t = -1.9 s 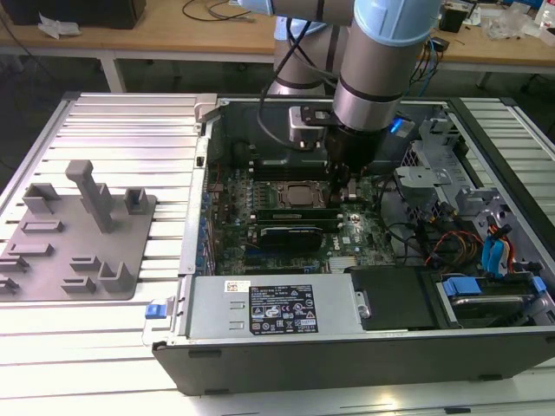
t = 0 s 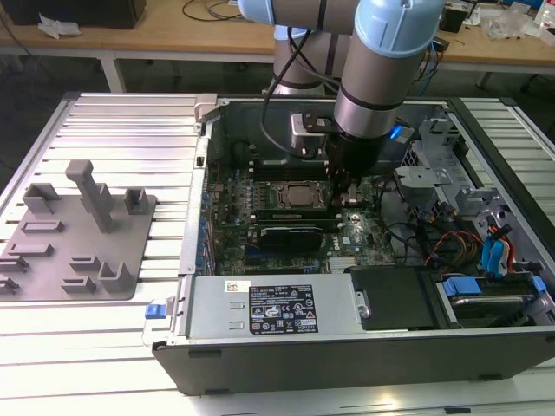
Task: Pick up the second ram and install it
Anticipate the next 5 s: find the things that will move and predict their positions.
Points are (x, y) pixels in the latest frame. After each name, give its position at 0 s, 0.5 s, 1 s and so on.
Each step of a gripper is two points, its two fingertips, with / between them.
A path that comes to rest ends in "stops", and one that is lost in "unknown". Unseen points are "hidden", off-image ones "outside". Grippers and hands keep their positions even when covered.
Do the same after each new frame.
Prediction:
gripper: (329, 219)/(329, 219) (329, 219)/(329, 219) (330, 216)/(330, 216) (330, 214)/(330, 214) (312, 215)/(312, 215) (295, 215)/(295, 215) (282, 215)/(282, 215) (278, 216)/(278, 216) stops

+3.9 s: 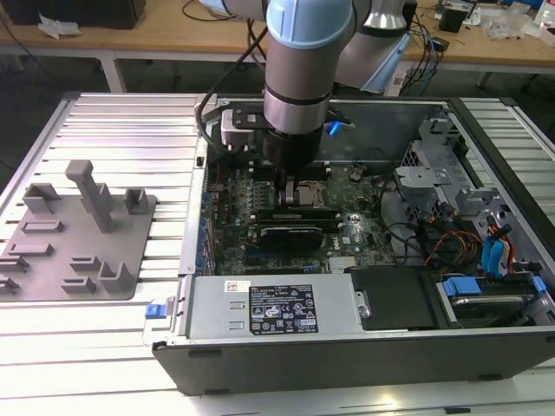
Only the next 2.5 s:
gripper: (278, 217)/(278, 217) (277, 219)/(277, 219) (277, 219)/(277, 219) (277, 220)/(277, 220) (278, 214)/(278, 214) (290, 213)/(290, 213)

